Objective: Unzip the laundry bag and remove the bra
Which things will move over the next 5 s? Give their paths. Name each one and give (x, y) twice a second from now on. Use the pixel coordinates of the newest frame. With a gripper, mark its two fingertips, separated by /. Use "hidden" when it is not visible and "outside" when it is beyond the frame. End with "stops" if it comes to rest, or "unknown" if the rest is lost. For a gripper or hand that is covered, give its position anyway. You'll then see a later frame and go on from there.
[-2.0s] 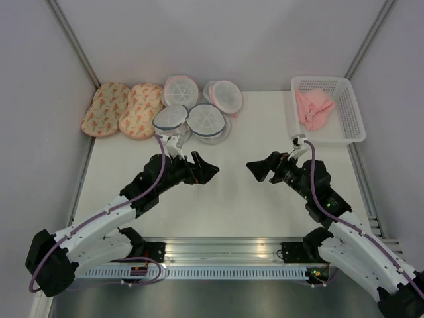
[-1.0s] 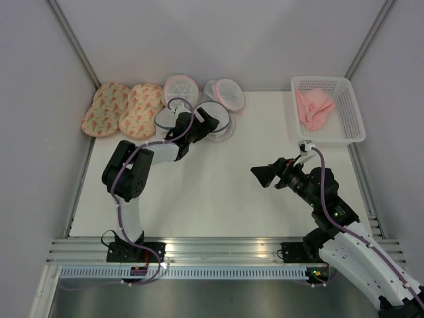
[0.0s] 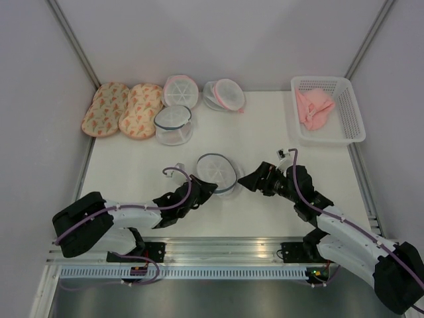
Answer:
white mesh laundry bag with blue-grey zipper: (219, 174) (219, 178) (220, 181) (220, 180) (228, 184) (231, 184) (234, 183) (233, 182) (233, 182) (237, 179) (238, 179)
robot's left gripper: (216, 185)/(216, 185) (218, 184)/(218, 184) (225, 189)/(225, 189) (211, 193)/(220, 187) (187, 202)/(201, 198) (199, 193)/(214, 193) (218, 187)/(227, 188) (215, 190)/(223, 190) (209, 192)/(220, 190) (219, 189)/(228, 186) (218, 192)/(226, 188)
robot's right gripper: (239, 181)/(251, 183) (237, 188)/(245, 194) (232, 189)/(237, 196) (234, 183)/(234, 183) (246, 191)/(246, 191) (249, 191)/(249, 191) stops

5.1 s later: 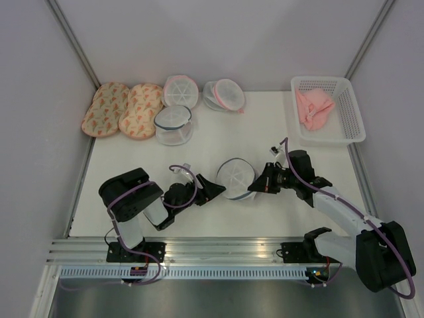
white mesh laundry bag with blue-grey zipper: (237, 180) (238, 185) (242, 184) (250, 184) (248, 175) (246, 178) (240, 180) (223, 184) (218, 177) (214, 186) (213, 186)
robot's left gripper: (217, 192)/(225, 187) (215, 183)/(223, 176) (217, 191)/(223, 182) (225, 179)/(228, 169) (227, 181)/(228, 168) (237, 169)/(235, 156) (230, 169)/(230, 169) (215, 169)/(215, 169) (214, 170)/(214, 170) (215, 175)/(215, 175) (214, 177)/(214, 177)
robot's right gripper: (249, 188)/(249, 188) (250, 191)/(250, 191) (253, 185)/(253, 185) (255, 181)/(255, 181) (256, 170)/(256, 170) (255, 172)/(255, 172) (256, 171)/(256, 172) (260, 176)/(273, 176) (235, 193)/(247, 189) (215, 202)/(226, 197) (211, 202)/(218, 200)

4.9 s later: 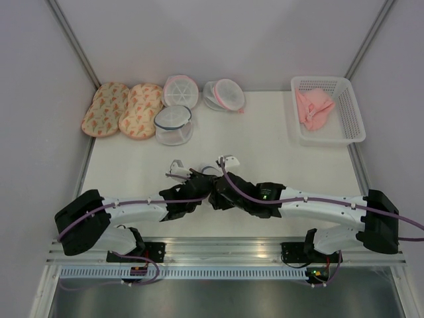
robot's left gripper: (214, 176)/(214, 176) (212, 178)/(212, 178) (214, 179)/(214, 179) (216, 179)/(216, 179) (216, 183)/(216, 183) (211, 185)/(211, 185) (209, 195)/(211, 190) (200, 197)/(205, 188) (207, 191)/(207, 191) (202, 190)/(202, 190) (198, 186)/(198, 186)
robot's right gripper: (210, 199)/(217, 197) (213, 204)/(223, 203) (209, 206)/(219, 205) (208, 208)/(218, 208) (217, 204)/(220, 204) (215, 208)/(231, 206) (225, 204)/(234, 203) (231, 196)/(238, 195) (230, 197)/(237, 195) (225, 193)/(235, 189) (227, 206)/(234, 204)

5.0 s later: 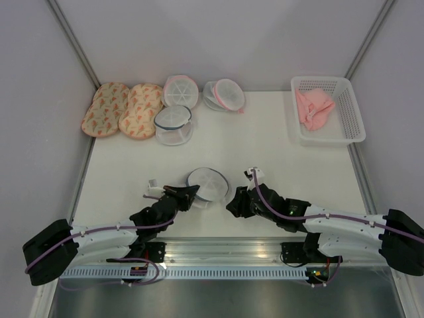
white mesh laundry bag with blue-grey zipper: (207, 187) (212, 187) (212, 185) (208, 187) (208, 189) (209, 189) (209, 188) (211, 189) (222, 191) (231, 178) (223, 177)
robot's left gripper: (198, 186)/(198, 186) (202, 184)/(202, 184) (202, 182)/(202, 182) (196, 184)/(196, 184) (197, 188)/(197, 188) (198, 187)/(198, 187) (199, 188)/(199, 188) (200, 190)/(200, 190) (209, 197)/(209, 197) (219, 168)/(226, 164) (193, 184)/(202, 177)
robot's right gripper: (227, 206)/(234, 204) (221, 204)/(228, 202) (228, 197)/(230, 197) (235, 194)/(235, 194) (224, 206)/(231, 202) (221, 212)/(227, 209) (223, 204)/(225, 203) (234, 199)/(234, 199) (247, 199)/(247, 199) (248, 199)/(248, 199) (228, 201)/(228, 201)

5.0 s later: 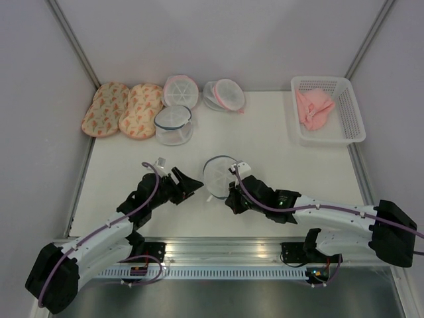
white mesh laundry bag with blue-grey zipper: (222, 178) (221, 178) (225, 179) (227, 177) (235, 173) (229, 172) (230, 180) (237, 188) (238, 187) (232, 181) (233, 176)
robot's left gripper: (194, 191)/(202, 184) (206, 190)/(211, 180) (219, 184)/(219, 184) (216, 182)/(216, 182) (226, 178)/(227, 178) (192, 169)/(207, 164) (203, 201)/(212, 189) (217, 186)/(222, 176) (222, 178)/(222, 178) (217, 172)/(217, 172) (204, 160)/(215, 157)
robot's right gripper: (226, 201)/(226, 201) (219, 202)/(219, 202) (220, 202)/(220, 202) (242, 198)/(242, 198) (259, 188)/(259, 188) (245, 186)/(245, 186) (224, 196)/(224, 196) (222, 198)/(222, 198) (228, 197)/(228, 197) (251, 193)/(251, 193) (250, 187)/(250, 187)

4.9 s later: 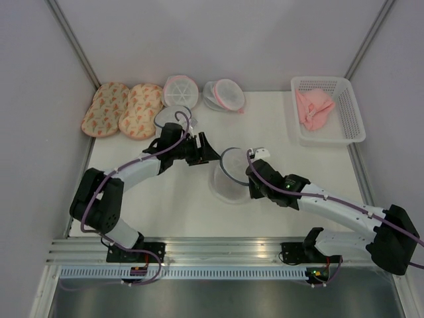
white mesh laundry bag with blue-grey zipper: (233, 176) (229, 180) (227, 182) (225, 184) (221, 178) (220, 174) (222, 174) (222, 174) (222, 176) (223, 177) (224, 180)
robot's left gripper: (209, 161)/(219, 157) (195, 174)/(204, 166) (218, 173)/(227, 166) (226, 173)/(226, 173) (210, 167)/(210, 167) (208, 173)/(208, 173) (210, 170)/(211, 170) (199, 172)/(200, 171) (198, 181)/(198, 180) (215, 175)/(215, 175) (211, 186)/(211, 186)
robot's right gripper: (251, 188)/(251, 188) (226, 190)/(226, 190) (221, 193)/(221, 193) (222, 193)/(222, 193) (228, 202)/(228, 202) (248, 189)/(248, 189) (247, 180)/(260, 178) (228, 174)/(241, 170) (216, 170)/(229, 165) (222, 171)/(228, 169) (228, 175)/(228, 175)

